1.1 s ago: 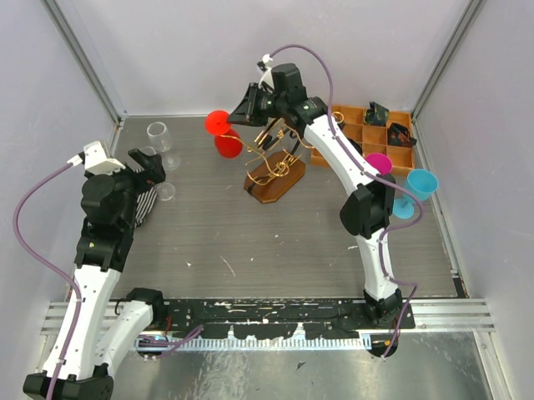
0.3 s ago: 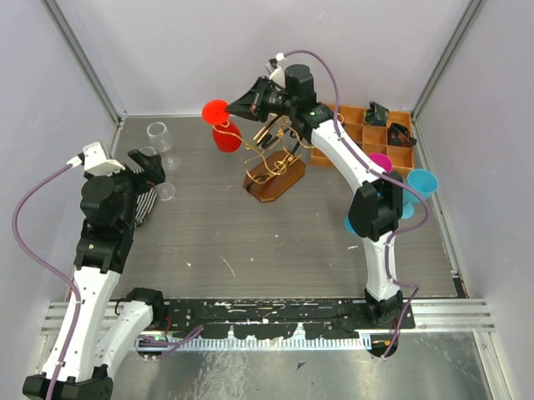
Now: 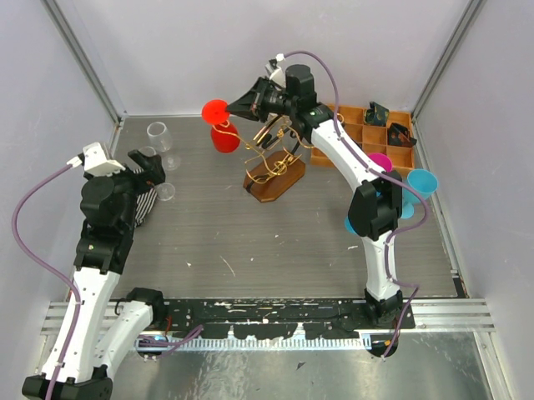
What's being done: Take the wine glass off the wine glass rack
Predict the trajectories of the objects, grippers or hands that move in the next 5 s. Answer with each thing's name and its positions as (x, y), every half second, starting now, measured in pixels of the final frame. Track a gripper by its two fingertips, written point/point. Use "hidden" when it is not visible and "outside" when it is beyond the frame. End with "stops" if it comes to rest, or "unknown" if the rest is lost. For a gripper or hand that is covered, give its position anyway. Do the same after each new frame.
red wine glass: (222, 130) (224, 146) (246, 125) (242, 122) (227, 122) (231, 152) (215, 166) (205, 180) (206, 183) (197, 191) (195, 192)
robot's left gripper: (129, 166)/(157, 155) (128, 167)/(157, 155) (129, 170)/(158, 158) (133, 158)/(162, 147) (136, 141)/(165, 128) (171, 137)/(193, 125) (196, 150)/(210, 131) (207, 169)/(223, 150) (209, 169)/(223, 153) (190, 169)/(209, 159) (182, 177)/(205, 176)
robot's right gripper: (226, 111)/(226, 111) (227, 128)/(227, 128) (250, 111)/(250, 111) (246, 103)/(246, 103) (237, 134)/(237, 134) (238, 181)/(238, 181) (222, 197)/(222, 197) (213, 204)/(213, 204) (217, 207)/(217, 206) (235, 219)/(238, 184) (244, 203)/(254, 170)

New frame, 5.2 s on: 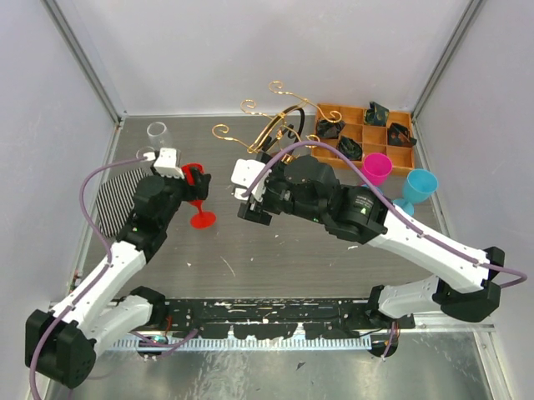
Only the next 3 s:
robot's left gripper: (184, 171)/(207, 173) (176, 166)/(204, 167) (178, 164)/(206, 164) (178, 165)/(206, 164) (159, 149)/(191, 146) (160, 139)/(193, 133) unknown
robot's right gripper: (242, 202)/(253, 169) (244, 196)/(258, 165) (251, 188)/(266, 160) (251, 189)/(267, 161) (258, 174)/(282, 149) (307, 108)/(341, 108) unknown

